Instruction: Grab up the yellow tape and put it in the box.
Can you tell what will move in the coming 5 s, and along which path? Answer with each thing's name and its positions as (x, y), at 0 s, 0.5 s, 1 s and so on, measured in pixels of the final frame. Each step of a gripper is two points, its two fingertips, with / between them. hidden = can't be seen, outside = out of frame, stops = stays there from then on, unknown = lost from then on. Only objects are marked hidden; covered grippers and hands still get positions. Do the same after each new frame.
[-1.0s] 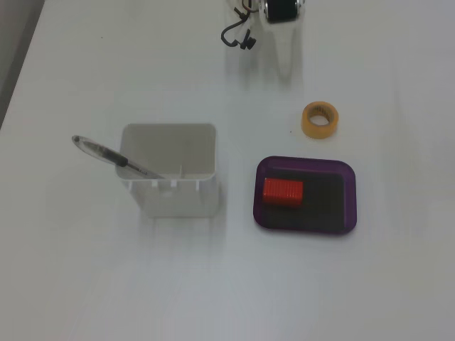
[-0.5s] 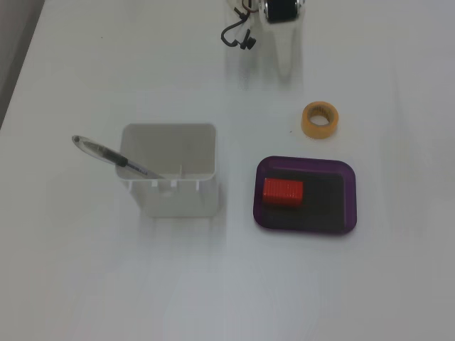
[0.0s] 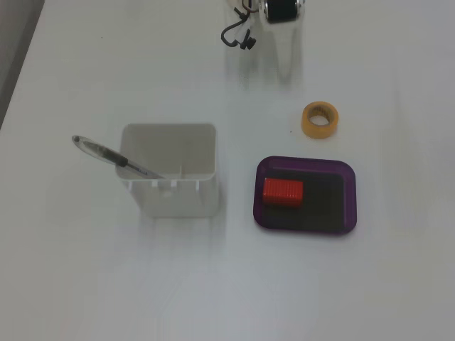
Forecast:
yellow tape roll: (320, 120) (320, 120) (320, 120) (320, 120) (320, 120) (322, 120) (333, 122) (337, 122) (337, 122) (338, 119) (348, 112)
gripper: (284, 69)/(284, 69) (284, 69)/(284, 69) (284, 68)/(284, 68) (278, 54)/(278, 54) (293, 75)/(293, 77) (292, 85)/(296, 102) (312, 80)/(320, 96) (324, 90)/(332, 106) (334, 87)/(344, 102) (330, 94)/(340, 109) (331, 98)/(331, 98)

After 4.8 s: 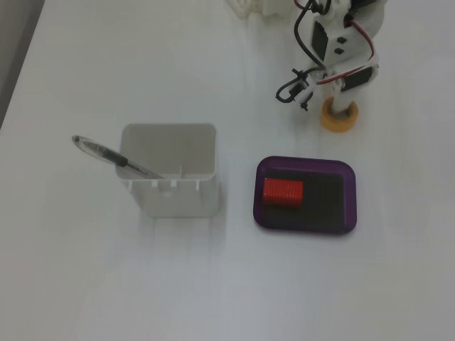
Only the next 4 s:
yellow tape roll: (339, 114) (362, 109) (392, 148) (355, 197) (347, 196) (341, 196) (339, 196) (328, 195) (317, 195)
gripper: (331, 98)/(334, 103) (354, 101)/(354, 101) (389, 137)/(389, 137) (350, 184)/(350, 184) (346, 185)/(346, 185) (342, 182)/(342, 182) (334, 184)/(334, 184) (313, 164)/(313, 180) (362, 110)/(366, 125)

